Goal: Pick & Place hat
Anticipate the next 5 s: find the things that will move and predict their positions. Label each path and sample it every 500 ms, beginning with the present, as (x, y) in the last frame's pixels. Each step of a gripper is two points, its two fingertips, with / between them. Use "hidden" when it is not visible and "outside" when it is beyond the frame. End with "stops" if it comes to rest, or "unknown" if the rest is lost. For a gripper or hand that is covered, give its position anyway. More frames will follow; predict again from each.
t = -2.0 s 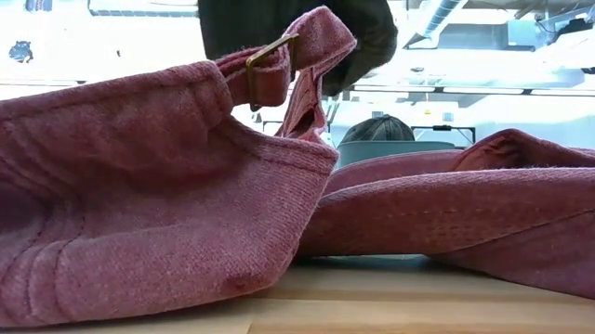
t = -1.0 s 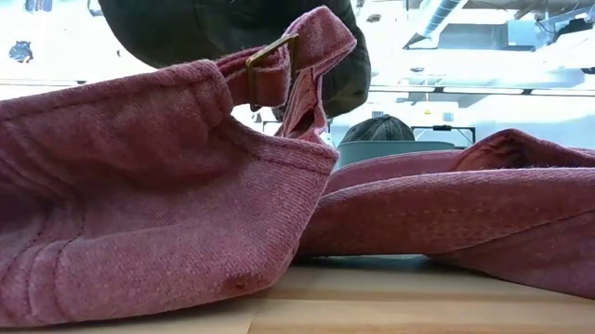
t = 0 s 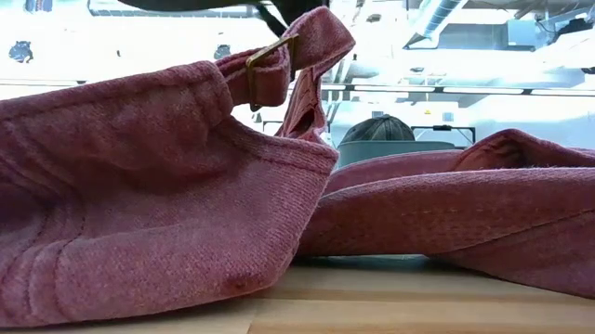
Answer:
dark grey baseball cap: (228, 7) (232, 7) (236, 7) (235, 7) (263, 5) (310, 3) hidden hidden (249, 31) (247, 32) (244, 33)
robot's right gripper: outside outside outside outside outside outside (522, 36)/(522, 36) (485, 14)/(485, 14) (436, 37)/(436, 37) (407, 46)/(407, 46) (349, 44)/(348, 40)

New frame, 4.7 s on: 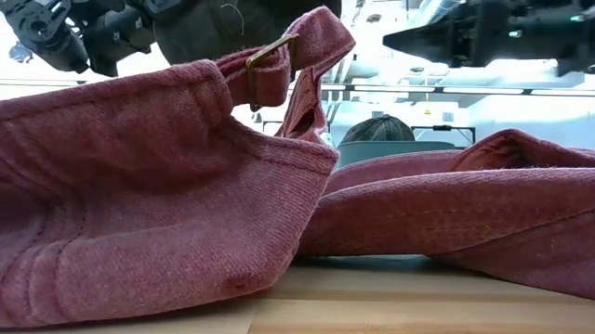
dark grey baseball cap: (245, 32) (243, 33) (242, 33) (243, 33) (255, 49) (288, 70) (331, 88) (374, 106) (384, 120) (386, 134) (387, 144)
robot's left gripper: outside outside outside outside (236, 8)/outside (243, 26)/(234, 15) (242, 26)/(234, 15) (242, 27)/(234, 15) (242, 28)/(234, 16) (243, 30)/(234, 19) (243, 33)/(235, 22)
robot's right gripper: (385, 42)/(383, 43) (341, 32)/(340, 25) (343, 9)/(340, 2) (338, 6)/(338, 6) (333, 11)/(333, 11) (360, 19)/(360, 19) (390, 16)/(390, 16) (393, 54)/(393, 54) (392, 102)/(392, 102) (396, 117)/(396, 116) (394, 118)/(394, 115)

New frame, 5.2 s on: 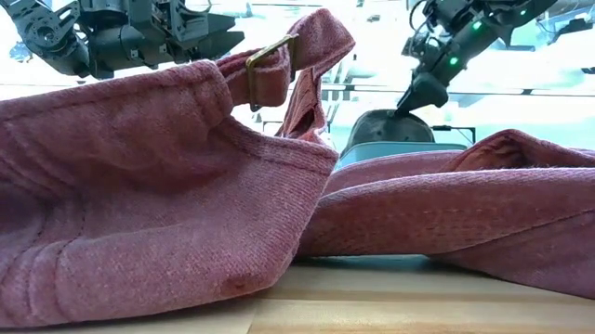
robot's left gripper: (243, 35)/(235, 24) (244, 50)/(236, 41) (233, 81)/(220, 70) (227, 93)/(211, 77) (225, 111)/(204, 88) (191, 32)/outside outside outside (190, 98)/(162, 74) (196, 117)/(174, 102) (199, 173)/(184, 166)
robot's right gripper: (395, 111)/(396, 106) (406, 72)/(412, 73) (410, 48)/(407, 58) (420, 46)/(412, 62) (428, 33)/(413, 54) (540, 35)/(506, 73) outside outside outside outside outside

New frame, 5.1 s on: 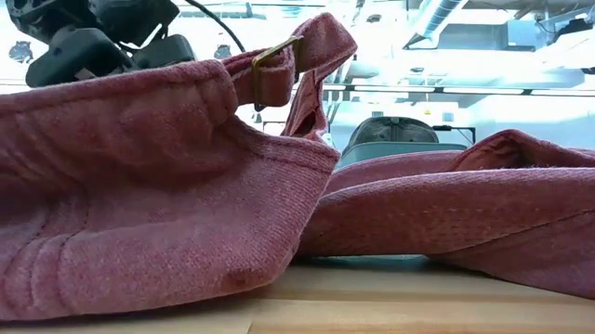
red baseball cap with brass buckle: (155, 184) (160, 187) (193, 215) (80, 50) (168, 14) (289, 20) (310, 21) (306, 24) (302, 26) (291, 26) (281, 26)
robot's left gripper: (198, 179)/(184, 173) (174, 184)/(158, 176) (169, 151)/(167, 150) outside outside outside outside outside outside outside outside

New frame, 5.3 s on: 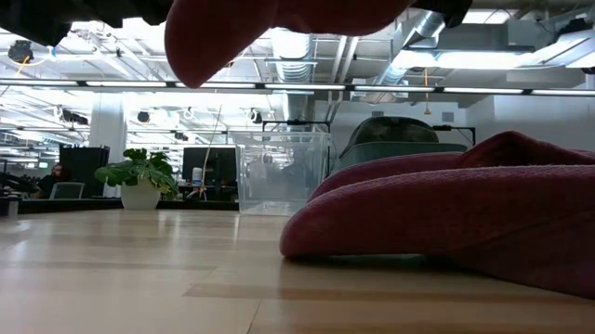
red baseball cap with brass buckle: (274, 26) (311, 44) (347, 62) (375, 76) (374, 77) (377, 78) (378, 78) (378, 77) (382, 58) (437, 59) (388, 58)
robot's left gripper: outside outside outside (251, 16)/outside outside outside outside outside outside outside outside

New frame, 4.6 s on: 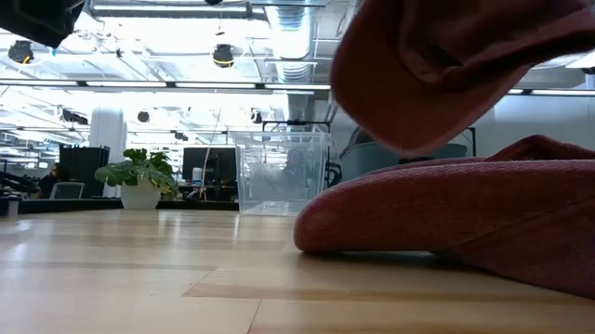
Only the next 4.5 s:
red baseball cap with brass buckle: (451, 60) (372, 58) (335, 33) (321, 39) (342, 96) (399, 91) (420, 88) (444, 92) (433, 89) (422, 86)
robot's left gripper: outside outside outside outside outside outside outside outside outside (360, 3)/outside
robot's right gripper: outside outside outside outside (346, 20)/(346, 20) (381, 3)/(381, 3) (413, 5)/(413, 5) (407, 1)/(407, 1) outside outside

